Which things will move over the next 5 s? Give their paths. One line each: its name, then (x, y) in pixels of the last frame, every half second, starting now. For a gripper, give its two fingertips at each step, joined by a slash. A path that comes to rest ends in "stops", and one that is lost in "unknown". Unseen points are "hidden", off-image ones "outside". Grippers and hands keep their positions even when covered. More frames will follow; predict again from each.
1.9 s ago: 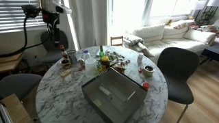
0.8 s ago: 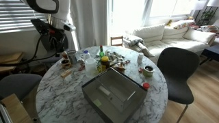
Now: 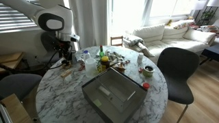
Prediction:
gripper: (68, 64)/(61, 58) (79, 63)/(73, 57) (87, 64)/(81, 58) (91, 65)/(86, 59) (93, 65)/(88, 60) (94, 66)/(89, 61) (93, 65)/(88, 61) (92, 65)/(88, 61) (93, 64)/(88, 60) (95, 65)/(90, 60) (96, 66)/(91, 61)

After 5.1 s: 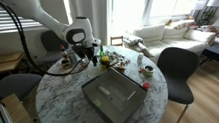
translucent plastic measuring cup: (94, 68) (84, 73) (78, 75) (79, 73) (81, 71) (82, 68) (82, 69) (83, 69) (84, 68) (84, 71) (83, 76)
gripper: (95, 66)/(90, 61) (88, 67)/(82, 63) (83, 69)/(75, 67) (88, 67)/(81, 65) (95, 65)/(88, 62) (97, 62)/(91, 57) (95, 64)/(90, 59) (95, 65)/(90, 59) (95, 64)/(92, 56) (96, 60)/(92, 51) (91, 76)/(88, 67)

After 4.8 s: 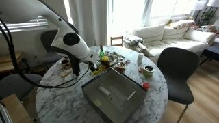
translucent plastic measuring cup: (83, 75) (83, 77) (82, 79) (80, 80) (77, 78) (80, 77) (83, 75) (85, 74) (84, 75) (82, 77) (83, 74)
gripper: (94, 69)/(91, 60) (87, 84)/(83, 76) (91, 80)/(86, 74) (90, 77)/(85, 72) (92, 77)/(86, 72) (94, 76)/(88, 70) (96, 73)/(90, 68) (98, 70)/(92, 65) (96, 71)/(90, 67) (93, 72)/(85, 69) (94, 69)/(85, 68)

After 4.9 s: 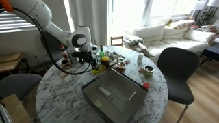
translucent plastic measuring cup: (83, 74) (85, 73) (88, 70) (91, 70) (93, 70) (93, 70) (93, 70) (93, 70) (93, 70) (94, 70) (92, 71)
gripper: (93, 70)/(85, 68) (96, 70)/(88, 69) (99, 67)/(92, 66) (101, 66)/(93, 64) (101, 64)/(94, 62) (92, 58)/(86, 55) (84, 62)/(79, 54) (86, 69)/(85, 59) (88, 71)/(88, 61) (89, 71)/(89, 66) (88, 66)/(88, 65)

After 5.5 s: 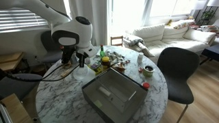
translucent plastic measuring cup: (84, 73) (74, 76) (71, 80) stops
brown jar with yellow lid: (106, 65) (106, 65) (106, 65) (106, 65) (106, 65) (106, 65) (106, 65) (105, 65) (99, 62) (85, 58) (71, 62)
gripper: (82, 68)/(82, 67) (69, 69)/(69, 68) (67, 74)/(67, 74) (72, 72)/(70, 69) (85, 59)/(81, 55) (102, 57)/(97, 52) (107, 61)/(102, 56) (108, 62)/(105, 59) (103, 58)/(100, 55) (87, 51)/(84, 48) (70, 54)/(68, 50)

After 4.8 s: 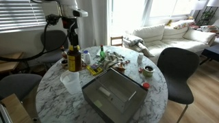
translucent plastic measuring cup: (71, 82) (71, 82) (72, 82) (63, 88) (55, 94) stops
brown jar with yellow lid: (74, 59) (66, 66) (71, 72) (61, 87) (52, 95) stops
gripper: (76, 51)/(74, 48) (67, 59)/(65, 55) (74, 65)/(72, 61) (75, 72)/(72, 65) (76, 72)/(73, 65) (75, 74)/(72, 66) (70, 79)/(65, 72) (62, 86)/(52, 81) (59, 90)/(44, 89) (56, 88)/(41, 88) (56, 88)/(40, 88)

